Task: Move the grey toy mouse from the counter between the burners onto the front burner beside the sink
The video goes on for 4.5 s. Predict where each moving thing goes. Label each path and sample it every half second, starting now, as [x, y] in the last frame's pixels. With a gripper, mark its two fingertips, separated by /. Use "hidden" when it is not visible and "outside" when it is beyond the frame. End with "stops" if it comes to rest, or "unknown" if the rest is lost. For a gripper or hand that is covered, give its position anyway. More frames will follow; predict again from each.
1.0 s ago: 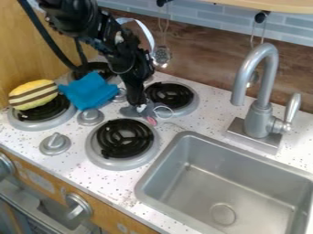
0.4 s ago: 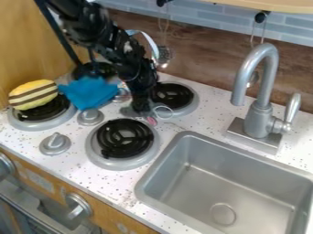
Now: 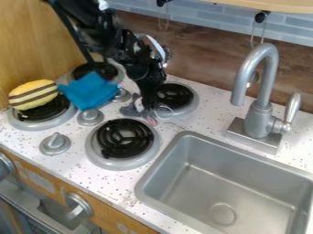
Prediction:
grey toy mouse: [140, 110] [137, 108] [136, 107] [132, 100] [126, 88] [121, 77] [111, 100] [109, 113] [108, 125] [106, 138]
black robot gripper: [148, 110]/[153, 103] [141, 115]/[147, 105] [137, 116]/[142, 106] [132, 110]/[137, 101] [127, 99]/[132, 91] [122, 88]/[128, 80] [109, 113]/[115, 105] [106, 124]/[113, 116] [103, 135]/[110, 127] [101, 146]/[108, 138]

